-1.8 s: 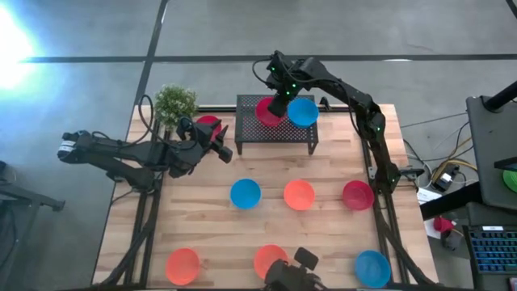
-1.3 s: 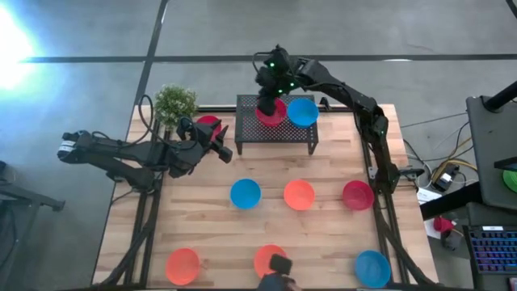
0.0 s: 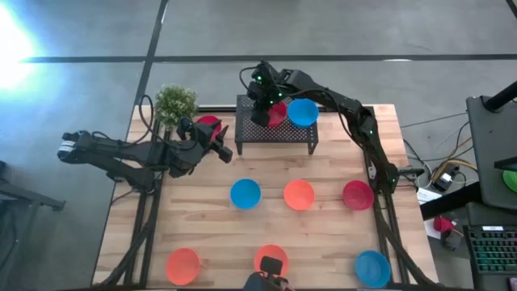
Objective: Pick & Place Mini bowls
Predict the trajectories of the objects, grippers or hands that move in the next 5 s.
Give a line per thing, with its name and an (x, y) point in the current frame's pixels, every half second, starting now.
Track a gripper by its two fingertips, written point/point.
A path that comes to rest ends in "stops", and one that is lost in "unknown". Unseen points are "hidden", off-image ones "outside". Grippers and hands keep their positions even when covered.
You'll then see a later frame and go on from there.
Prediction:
robot's left gripper: (222, 121)/(228, 125) (222, 121)/(228, 125) (222, 121)/(228, 126) (223, 123)/(229, 128) (224, 136)/(228, 142) (205, 189)/(205, 195) (189, 215)/(188, 221) (186, 241)/(183, 247) (188, 247)/(186, 253) (189, 250)/(187, 256) (188, 256)/(188, 256)
robot's right gripper: (253, 111)/(254, 106) (258, 110)/(259, 106) (260, 102)/(262, 98) (280, 100)/(281, 99) (294, 120)/(294, 120) (293, 132)/(293, 132) stops

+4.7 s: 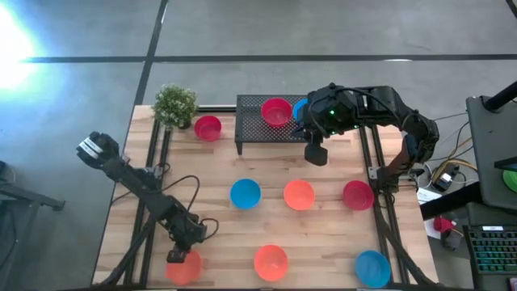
orange bowl: (183, 267) (182, 268) (198, 223) (214, 179) (230, 135) (234, 128) (239, 121) (243, 114) stops
robot's left gripper: (188, 254)/(188, 254) (187, 257)/(187, 257) (202, 219)/(202, 219) (218, 162)/(218, 162) (221, 130)/(221, 130) (221, 129)/(221, 129) (234, 116)/(234, 116) (231, 108)/(231, 108) (234, 109)/(234, 109) stops

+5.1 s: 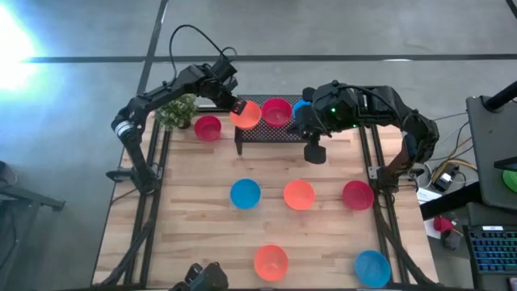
robot's left gripper: (234, 108)/(236, 109) (236, 102)/(238, 103) (233, 100)/(236, 102) (221, 89)/(224, 91) (205, 96)/(208, 99) (204, 120)/(206, 124) (202, 128)/(204, 132) (205, 130)/(206, 133) (207, 133)/(208, 137) stops
robot's right gripper: (288, 132)/(288, 132) (288, 132)/(288, 132) (288, 132)/(288, 132) (289, 132)/(289, 132) (302, 133)/(302, 133) (313, 136)/(313, 136) (323, 147)/(323, 147) (323, 154)/(323, 153) (320, 159)/(320, 159) (316, 162)/(317, 160) (312, 163)/(316, 158)

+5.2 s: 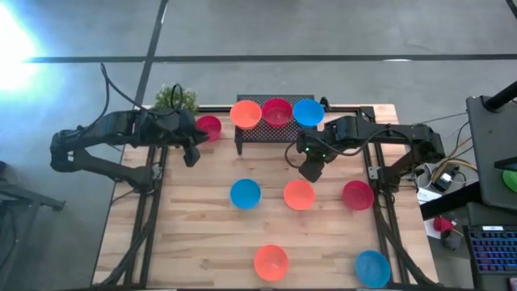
orange bowl: (299, 195) (299, 195) (299, 195) (299, 195) (299, 195) (299, 195) (298, 193) (290, 185) (281, 167) (276, 149) (276, 137)
robot's left gripper: (208, 134)/(209, 137) (208, 134)/(209, 137) (208, 134)/(209, 138) (212, 138)/(214, 142) (214, 137)/(215, 140) (214, 137)/(215, 140) (214, 137)/(215, 140) (215, 140)/(216, 143) (221, 148)/(221, 151) (225, 144)/(225, 148) (232, 139)/(233, 143)
robot's right gripper: (311, 164)/(316, 157) (310, 164)/(315, 158) (307, 176)/(313, 171) (305, 187)/(310, 183) (306, 189)/(311, 185) (304, 189)/(308, 186) (306, 185)/(306, 185) (298, 176)/(298, 176) (289, 157)/(289, 157) (288, 136)/(288, 136) (289, 127)/(289, 127)

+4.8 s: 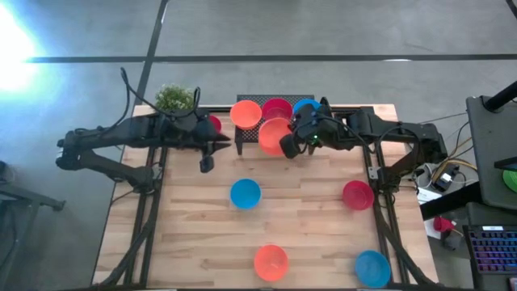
orange bowl: (275, 137) (276, 138) (276, 137) (270, 128) (263, 119) (260, 115) (259, 117) (258, 117) (257, 116) (255, 118) (250, 112)
robot's left gripper: (230, 140)/(231, 144) (233, 140)/(234, 143) (234, 139)/(235, 143) (239, 122)/(242, 128) (245, 115)/(248, 121) (241, 111)/(245, 117) (243, 110)/(247, 116) (245, 111)/(249, 116) (245, 108)/(246, 108) (245, 108)/(245, 108) (238, 97)/(238, 98)
robot's right gripper: (289, 126)/(289, 126) (289, 127)/(289, 127) (289, 126)/(289, 126) (285, 112)/(285, 112) (275, 108)/(275, 108) (276, 107)/(276, 107) (276, 107)/(276, 107) (276, 108)/(276, 108) (275, 108)/(275, 108) (271, 112)/(274, 110) (273, 115)/(281, 107)

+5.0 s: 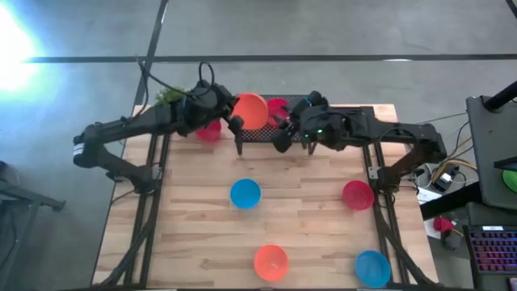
robot's left gripper: (238, 97)/(238, 98) (230, 93)/(230, 93) (238, 99)/(238, 99) (239, 101)/(239, 101) (238, 101)/(239, 102) (237, 100)/(240, 102) (237, 88)/(240, 91) (227, 87)/(228, 88) (214, 101)/(214, 101) stops
robot's right gripper: (273, 115)/(281, 107) (284, 114)/(291, 104) (282, 116)/(288, 106) (282, 117)/(289, 106) (282, 116)/(289, 106) (282, 116)/(289, 106) (283, 116)/(290, 105) (300, 111)/(301, 109) (329, 141)/(329, 141) (346, 180)/(346, 180) (355, 186)/(355, 185)

